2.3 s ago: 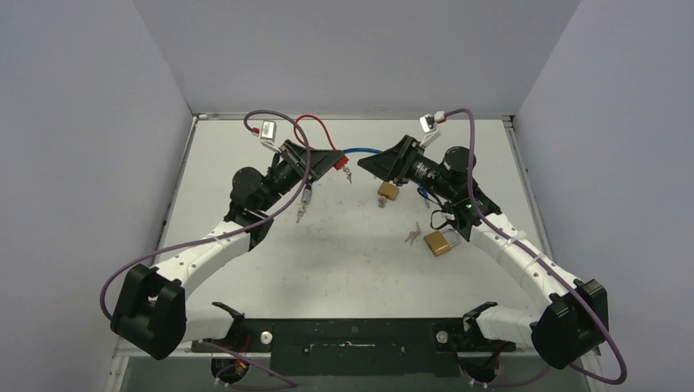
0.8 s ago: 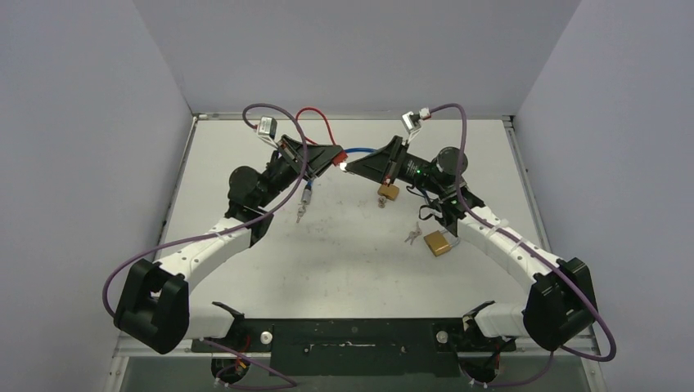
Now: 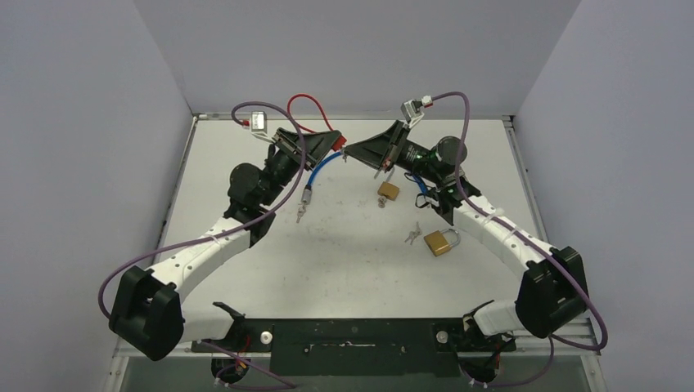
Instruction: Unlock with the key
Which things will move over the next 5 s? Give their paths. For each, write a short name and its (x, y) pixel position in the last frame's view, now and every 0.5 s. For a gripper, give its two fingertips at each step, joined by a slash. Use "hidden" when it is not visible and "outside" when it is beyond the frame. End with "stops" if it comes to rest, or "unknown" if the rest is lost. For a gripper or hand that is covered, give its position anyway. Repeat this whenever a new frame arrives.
red cable padlock: (319, 123) (320, 126) (320, 131) (322, 135) (319, 145) (317, 153) stops
robot's left gripper: (341, 135)/(341, 133) (343, 135)/(344, 132) (346, 134)/(346, 134) (344, 141)/(344, 139) (338, 157)/(339, 152) (335, 161)/(336, 156) stops
robot's right gripper: (345, 148)/(345, 149) (350, 145)/(350, 146) (357, 141)/(355, 143) (389, 125)/(386, 137) (333, 174)/(351, 152) (343, 179)/(353, 164) (343, 177)/(346, 171) (345, 170)/(348, 164) (346, 175)/(361, 155) (338, 179)/(350, 160) (340, 175)/(347, 165)

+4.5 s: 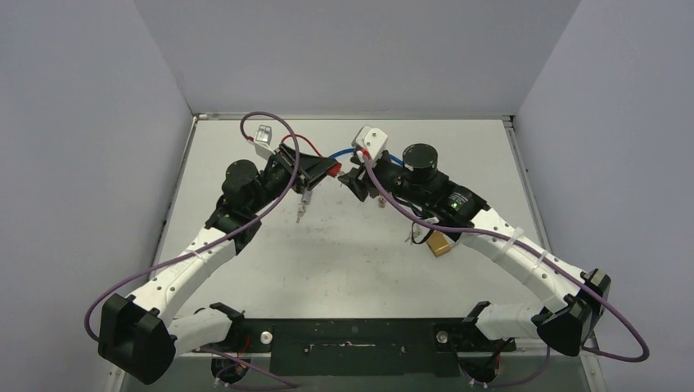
red cable padlock: (314, 154) (314, 155) (313, 153) (311, 151) (310, 148) (318, 159) (326, 170) (330, 176) (331, 175) (331, 163) (331, 152)
robot's left gripper: (334, 163)/(335, 159) (333, 164)/(334, 160) (333, 164)/(334, 160) (330, 161)/(331, 157) (332, 155)/(333, 152) (335, 156)/(336, 155) (346, 181)/(346, 184) (347, 187)/(347, 192) (347, 188)/(347, 193) (341, 169)/(340, 179) (339, 165)/(336, 168)
robot's right gripper: (339, 176)/(350, 159) (340, 175)/(346, 165) (340, 175)/(346, 165) (339, 171)/(341, 167) (348, 158)/(349, 157) (359, 152)/(371, 147) (347, 152)/(358, 141) (325, 153)/(331, 144) (322, 153)/(327, 145) (328, 135)/(330, 133) (335, 124)/(336, 122)

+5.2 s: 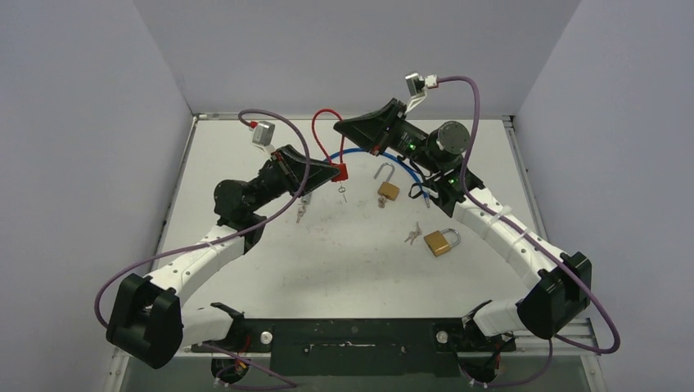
red cable padlock: (332, 151) (337, 154) (339, 156) (340, 158) (340, 160) (340, 161) (340, 172) (340, 182) (342, 204) (341, 219) (340, 209)
robot's left gripper: (341, 166)/(340, 167) (337, 165)/(339, 170) (336, 166)/(339, 172) (335, 167)/(339, 173) (337, 169)/(340, 176) (335, 174)/(338, 180) (334, 191)/(336, 197) (336, 197)/(338, 202) (337, 215)/(338, 220) (335, 232)/(337, 236) (337, 224)/(338, 227)
robot's right gripper: (335, 124)/(336, 123) (354, 141)/(368, 129) (327, 161)/(339, 149) (336, 172)/(348, 160) (342, 149)/(358, 139) (342, 148)/(346, 146) (340, 161)/(344, 160) (345, 165)/(348, 165) (327, 174)/(332, 175) (343, 139)/(357, 137) (378, 175)/(394, 175)

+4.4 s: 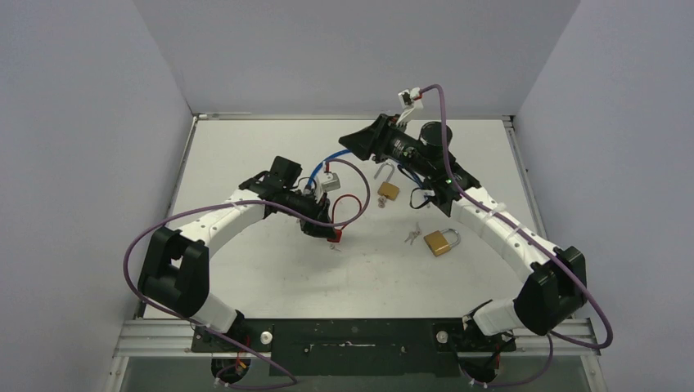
red cable padlock: (342, 220) (341, 210) (340, 201) (332, 194) (331, 198) (332, 206) stops
robot's left gripper: (335, 233)/(337, 236) (336, 227)/(337, 230) (342, 214)/(342, 217) (336, 210)/(337, 214) (332, 218)/(333, 222) (331, 223)/(333, 227) (329, 230)/(331, 233) (329, 235)/(332, 236) (327, 232)/(332, 233) (317, 210)/(330, 211) (301, 192)/(315, 192)
robot's right gripper: (340, 139)/(352, 138) (380, 171)/(397, 172) (342, 198)/(351, 190) (324, 186)/(326, 185) (332, 194)/(334, 193) (319, 195)/(321, 193) (359, 185)/(363, 184) (373, 184)/(399, 179) (411, 176)/(440, 184) (432, 210)/(457, 223) (416, 225)/(427, 230)

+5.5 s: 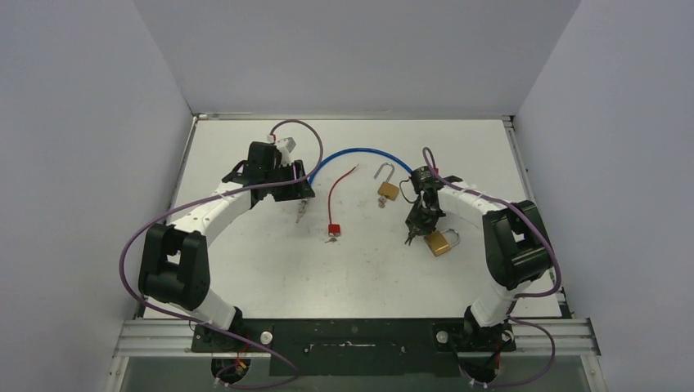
silver keys on a ring: (411, 235) (404, 233) (388, 213) (371, 201) (363, 193) (364, 190) (365, 191) (365, 192) (365, 195) (362, 180) (355, 152)
robot's left gripper: (299, 196)/(313, 194) (304, 200)/(317, 198) (323, 196)/(333, 189) (356, 185)/(358, 196) (367, 199)/(364, 208) (365, 194)/(364, 204) (358, 182)/(361, 198) (368, 193)/(368, 201) (372, 196)/(372, 198) (367, 176)/(368, 177) (360, 147)/(360, 146)
robot's right gripper: (412, 230)/(419, 234) (408, 230)/(411, 230) (390, 204)/(393, 204) (365, 189)/(367, 189) (360, 187)/(361, 187) (362, 183)/(364, 182) (364, 182)/(366, 182) (363, 184)/(365, 184) (362, 185)/(367, 185) (373, 189)/(386, 184) (362, 159)/(369, 158)

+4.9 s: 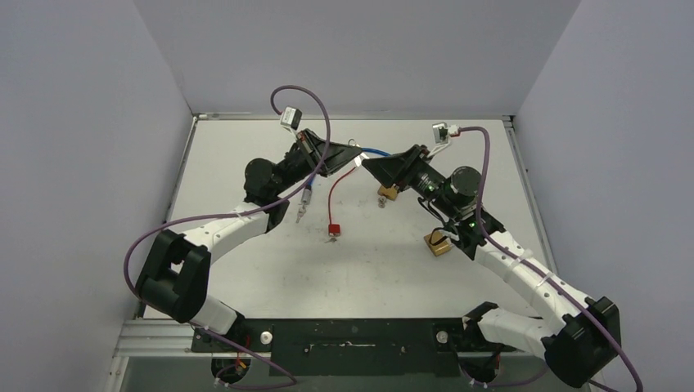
silver keys on a ring: (356, 153) (354, 151) (351, 147) (351, 147) (352, 155) (346, 211) (338, 212) (338, 212) (333, 182) (331, 159) (330, 161)
robot's left gripper: (361, 148)/(360, 147) (358, 145)/(358, 144) (356, 142)/(355, 141) (357, 142)/(356, 142) (329, 158)/(331, 157) (329, 180)/(335, 191) (342, 201)/(341, 213) (341, 208)/(341, 210) (335, 173)/(335, 174) (329, 150)/(328, 150) (327, 148)/(327, 147)
robot's right gripper: (363, 160)/(371, 159) (364, 152)/(365, 151) (360, 149)/(361, 148) (358, 146)/(358, 146) (362, 137)/(364, 136) (351, 209)/(352, 207) (343, 207)/(344, 204) (342, 211)/(343, 208) (358, 174)/(373, 162) (337, 151)/(343, 148) (328, 149)/(331, 147)

